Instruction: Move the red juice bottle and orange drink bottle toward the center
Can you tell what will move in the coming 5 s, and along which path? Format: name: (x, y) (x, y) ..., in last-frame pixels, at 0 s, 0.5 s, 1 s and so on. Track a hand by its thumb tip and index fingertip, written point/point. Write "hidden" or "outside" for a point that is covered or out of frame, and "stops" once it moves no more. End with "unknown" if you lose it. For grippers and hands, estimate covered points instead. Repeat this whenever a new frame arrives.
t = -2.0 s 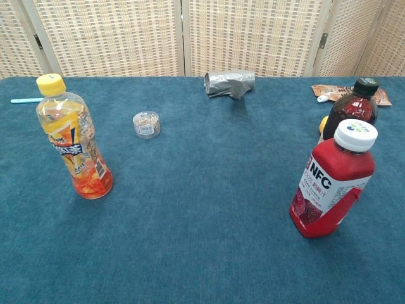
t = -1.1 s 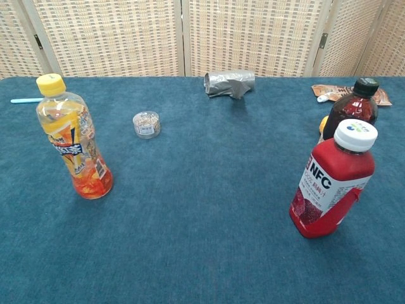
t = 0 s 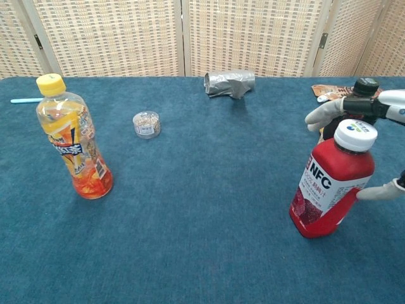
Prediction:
red juice bottle with white cap: (330, 181) (330, 179) (305, 147) (277, 117) (256, 120) (253, 129) (256, 131) stops
right robot hand: (357, 195)/(306, 121) (344, 189)/(305, 130) (316, 160)/(285, 106) (282, 126)/(258, 81) (259, 125)/(240, 86) (255, 133)/(236, 91) (258, 126)/(231, 59) (279, 106)/(244, 19) (365, 80)/(332, 1) outside outside

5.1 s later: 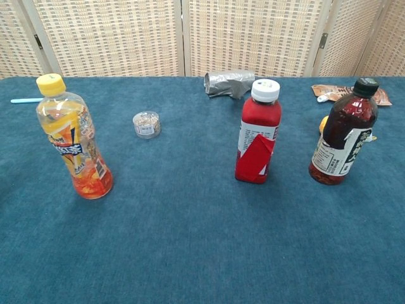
orange drink bottle with yellow cap: (75, 139) (75, 139) (75, 139) (76, 138) (77, 137) (95, 120) (133, 117) (149, 120) (162, 123) (170, 124) (170, 123)
left robot hand: outside (37, 164)/(51, 102) (63, 161)/(70, 107) (85, 157)/(83, 113) (93, 153)/(86, 113) (112, 136)/(104, 98) (150, 134)/(144, 96) (165, 137)/(161, 99) (178, 140)/(175, 103) (185, 143)/(184, 106) (181, 143)/(183, 104)

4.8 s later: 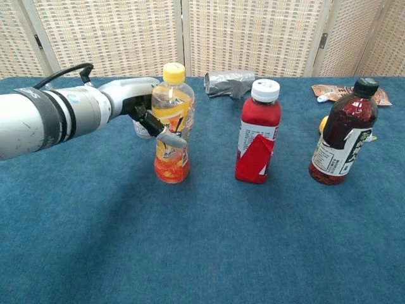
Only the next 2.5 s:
left robot hand: (186, 144)/(187, 106) (173, 142)/(177, 99) (128, 156)/(140, 101) (72, 161)/(90, 95) outside outside

